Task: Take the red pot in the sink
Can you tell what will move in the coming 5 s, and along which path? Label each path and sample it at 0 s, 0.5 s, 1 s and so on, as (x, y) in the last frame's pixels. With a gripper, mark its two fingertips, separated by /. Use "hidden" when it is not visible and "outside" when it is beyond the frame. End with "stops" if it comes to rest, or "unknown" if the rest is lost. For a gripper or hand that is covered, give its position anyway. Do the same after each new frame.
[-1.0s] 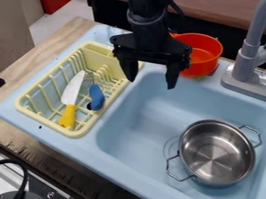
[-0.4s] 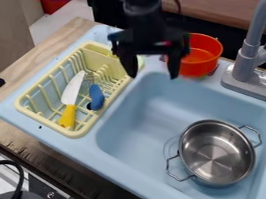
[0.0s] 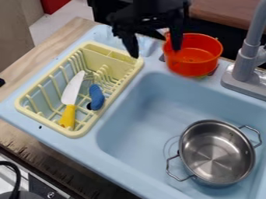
red pot with grey handle: (192, 54) (192, 54) (194, 56) (194, 66) (186, 95) (215, 127) (227, 148) (223, 149) (220, 154) (215, 158) (215, 158)
steel two-handled pan: (216, 153) (216, 153) (216, 153) (216, 153) (216, 153) (216, 153) (216, 153) (219, 156) (217, 162) (214, 163) (214, 163)
black robot gripper: (136, 58)/(177, 50) (145, 68)/(182, 59) (160, 79)/(182, 68) (161, 83)/(172, 76) (150, 111)/(161, 104) (183, 151)/(194, 142) (205, 175)/(214, 165) (203, 175)/(212, 165) (197, 180)/(214, 166) (198, 189)/(231, 161) (181, 173)/(222, 155)

